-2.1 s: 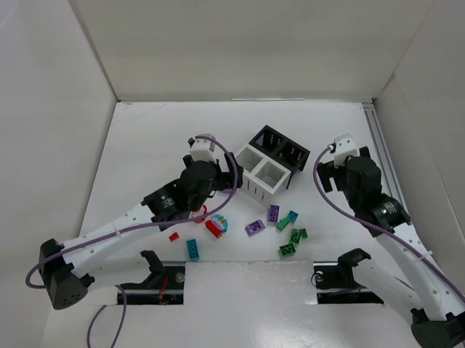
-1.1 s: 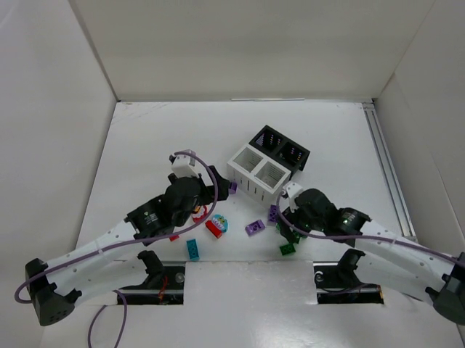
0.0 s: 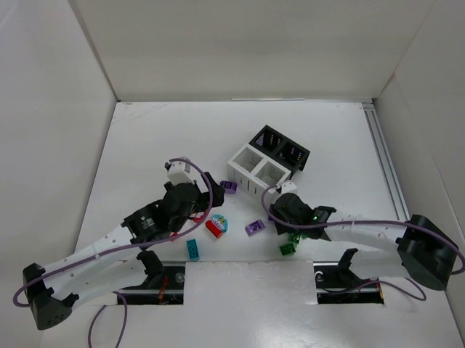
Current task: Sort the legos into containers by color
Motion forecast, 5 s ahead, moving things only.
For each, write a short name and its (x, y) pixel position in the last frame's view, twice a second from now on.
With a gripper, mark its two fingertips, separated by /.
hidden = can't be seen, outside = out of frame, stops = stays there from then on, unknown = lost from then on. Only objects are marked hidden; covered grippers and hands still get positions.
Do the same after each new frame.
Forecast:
robot's left gripper: (198, 193)/(223, 188) (198, 193)/(223, 189) (206, 200)/(231, 198) (221, 210)/(246, 214) (264, 225)/(286, 242) (289, 230)/(309, 244) (290, 233)/(297, 238) (282, 200)/(291, 203) (263, 170)/(271, 172) (258, 170)/(278, 175) (242, 189)/(270, 196)
robot's right gripper: (276, 224)/(289, 220) (275, 200)/(288, 192) (267, 169)/(280, 160) (266, 173)/(283, 159) (311, 169)/(337, 160) (339, 183)/(369, 179) (341, 187)/(371, 182) (331, 195)/(359, 189) (310, 213)/(331, 205) (298, 222)/(316, 213) (296, 232)/(308, 226)

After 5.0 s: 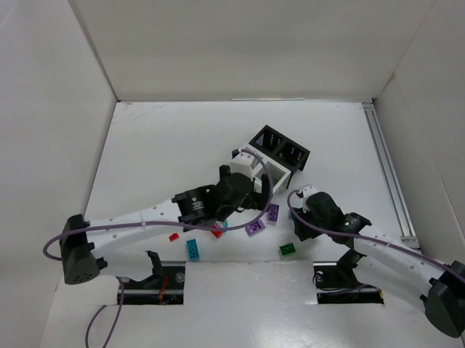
large green brick: (288, 249) (288, 249) (288, 249) (288, 249) hidden hidden hidden hidden hidden (267, 175) (267, 175)
robot's left gripper: (244, 186)/(272, 194) (235, 210)/(261, 216) (249, 222)/(273, 232) (264, 233)/(286, 251) (277, 239)/(290, 264) (290, 246)/(294, 254) (279, 196)/(286, 202) (267, 164)/(274, 168) (257, 161)/(281, 177) (216, 198)/(240, 202) (208, 209)/(232, 207)
robot's right gripper: (295, 231)/(308, 225) (300, 225)/(304, 223) (277, 173)/(280, 170) (268, 175)/(283, 160) (306, 177)/(329, 163) (311, 184)/(333, 170) (316, 187)/(340, 174) (318, 191)/(342, 179) (308, 206)/(329, 193) (287, 218)/(305, 210) (289, 213)/(302, 211)

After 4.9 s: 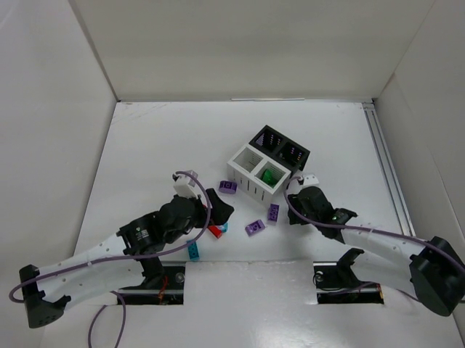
long teal brick: (193, 249) (193, 249) (193, 249) (193, 249) (193, 249) (193, 249) (193, 249) (199, 246) (203, 235) (204, 234) hidden
robot's left gripper: (209, 209)/(232, 207) (204, 209)/(227, 205) (196, 221)/(220, 211) (190, 230)/(213, 215) (189, 233)/(212, 217) (193, 248)/(215, 230) (192, 257)/(211, 236) (198, 251)/(212, 228) (202, 235)/(218, 216) (199, 244)/(212, 230) (196, 250)/(210, 234)
robot's right gripper: (289, 213)/(303, 210) (289, 210)/(298, 208) (267, 166)/(275, 159) (242, 155)/(249, 148) (240, 160)/(251, 148) (243, 160)/(256, 145) (251, 173)/(264, 157) (254, 174)/(267, 157) (255, 176)/(268, 159) (259, 181)/(272, 164) (259, 181)/(271, 164)

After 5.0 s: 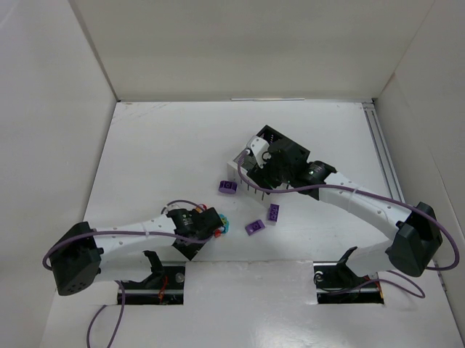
long red brick: (214, 228) (220, 223) (220, 223) (220, 223) (220, 223) (220, 223) (220, 223) (220, 223) (220, 223) (220, 223) (222, 215)
robot's left gripper: (196, 250)/(210, 234) (198, 237)/(214, 222) (204, 230)/(212, 225) (215, 189)/(222, 184) (244, 153)/(252, 151) (236, 157)/(259, 153) (199, 190)/(224, 181) (193, 204)/(217, 193) (191, 202)/(215, 191) (184, 204)/(209, 192) (185, 202)/(209, 191)
robot's right gripper: (259, 181)/(271, 164) (259, 181)/(272, 164) (259, 181)/(272, 164) (274, 176)/(289, 160) (291, 176)/(308, 161) (292, 186)/(307, 168) (243, 233)/(240, 210) (235, 238)/(226, 216) (232, 228)/(222, 206) (230, 227)/(221, 207) (232, 223)/(226, 207)

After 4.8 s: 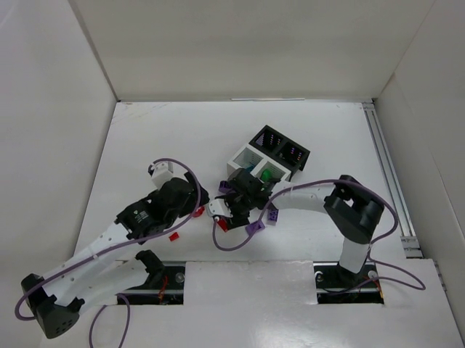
rounded teal printed brick: hidden hidden (239, 191) hidden hidden hidden (249, 165) stops
long red brick: (220, 223) (226, 203) (229, 193) (224, 190) (214, 188) (206, 187) (209, 187) (235, 162) (262, 135) hidden hidden
robot's left gripper: (182, 205)/(206, 192) (208, 200)/(230, 196) (226, 193)/(235, 194) (228, 192)/(234, 194) (209, 193)/(215, 192) (203, 192)/(210, 190) (204, 192)/(211, 190) (227, 171)/(235, 170) (262, 132)/(270, 132) (260, 137)/(280, 137) (210, 176)/(236, 166)
robot's right gripper: (230, 225)/(223, 209) (232, 205)/(230, 185) (235, 202)/(236, 181) (236, 197)/(239, 176) (253, 177)/(260, 159) (247, 162)/(253, 145) (246, 161)/(255, 136) (295, 159)/(315, 138) (321, 179)/(344, 167) (328, 179)/(354, 167) (323, 182)/(348, 169)

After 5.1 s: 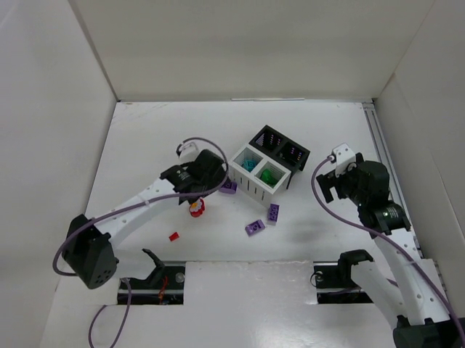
rounded red flower brick: (197, 207) (197, 207) (207, 208) (215, 209) hidden hidden (267, 144) stops
robot's left gripper: (200, 194)/(224, 181) (184, 206)/(205, 191) (193, 209)/(215, 198) (210, 209)/(220, 206) (222, 184)/(233, 181) (262, 128)/(273, 127) (249, 135)/(274, 135) (196, 206)/(218, 190) (180, 238)/(187, 215) (177, 231)/(180, 212) (174, 223)/(176, 208)
robot's right gripper: (322, 183)/(346, 169) (315, 186)/(337, 171) (313, 188)/(334, 172) (312, 188)/(333, 172) (313, 188)/(334, 172) (316, 187)/(338, 171) (316, 187)/(338, 172) (313, 188)/(334, 172) (309, 190)/(330, 173) stops

